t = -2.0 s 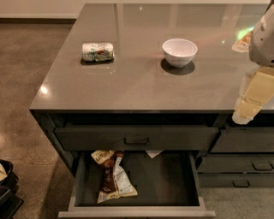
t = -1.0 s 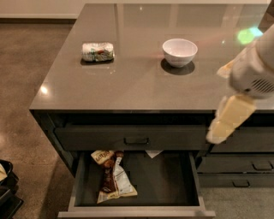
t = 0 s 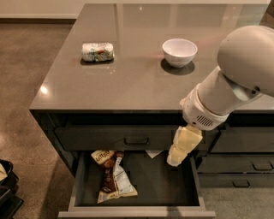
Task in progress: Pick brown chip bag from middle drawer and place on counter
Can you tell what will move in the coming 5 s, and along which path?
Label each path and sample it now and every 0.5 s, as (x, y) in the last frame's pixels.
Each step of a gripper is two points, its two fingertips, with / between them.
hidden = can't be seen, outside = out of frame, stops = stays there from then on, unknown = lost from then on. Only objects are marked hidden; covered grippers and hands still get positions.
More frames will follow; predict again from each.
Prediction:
robot gripper: (172, 163)/(182, 103) (173, 171)/(190, 107) (156, 185)/(181, 125) (130, 193)/(159, 141) (119, 194)/(149, 145) (116, 197)/(148, 150) (108, 201)/(143, 159) (102, 195)/(138, 157) (99, 192)/(133, 157) (97, 190)/(130, 158) (95, 188)/(127, 162)

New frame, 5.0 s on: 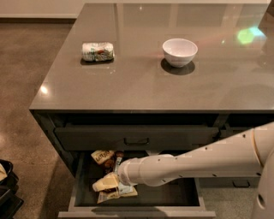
brown chip bag: (114, 176) (114, 176) (114, 176) (111, 176) (107, 176) (105, 176) (104, 176) (113, 176) (126, 181) (138, 186) (141, 179)
robot gripper: (95, 188)/(127, 162) (97, 192)/(124, 171) (98, 198)/(122, 177) (102, 194)/(117, 181) (106, 191)/(113, 185) (107, 190)/(112, 186) (107, 189)/(111, 185) (115, 187)/(120, 183) (128, 194)/(132, 190) (139, 203)/(142, 199) (143, 197)/(146, 192)

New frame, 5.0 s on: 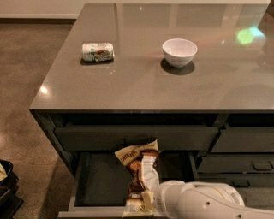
brown chip bag: (141, 179) (137, 172) (134, 166) (141, 159) (148, 151) (154, 141) (160, 126) (163, 112) (163, 111) (159, 110) (150, 108)
robot gripper: (143, 197)/(146, 192) (137, 175)/(141, 170) (131, 158)/(135, 154) (139, 152)/(143, 147) (147, 145)/(152, 140) (154, 135)/(159, 130) (159, 119)/(164, 114) (159, 111)/(163, 106) (159, 111)/(163, 106) (156, 109)/(160, 104) (148, 105)/(152, 101)

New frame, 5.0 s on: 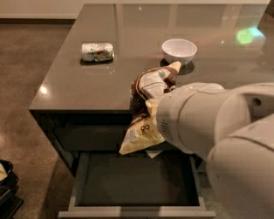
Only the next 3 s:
brown chip bag: (150, 108) (149, 97) (145, 89) (146, 86) (146, 86) (143, 81) (140, 77)
robot gripper: (148, 105)/(152, 101) (146, 94)/(150, 90) (142, 85)/(146, 80) (142, 82)/(147, 78) (143, 82)/(147, 78) (135, 79)/(143, 69) (127, 77)/(140, 60)

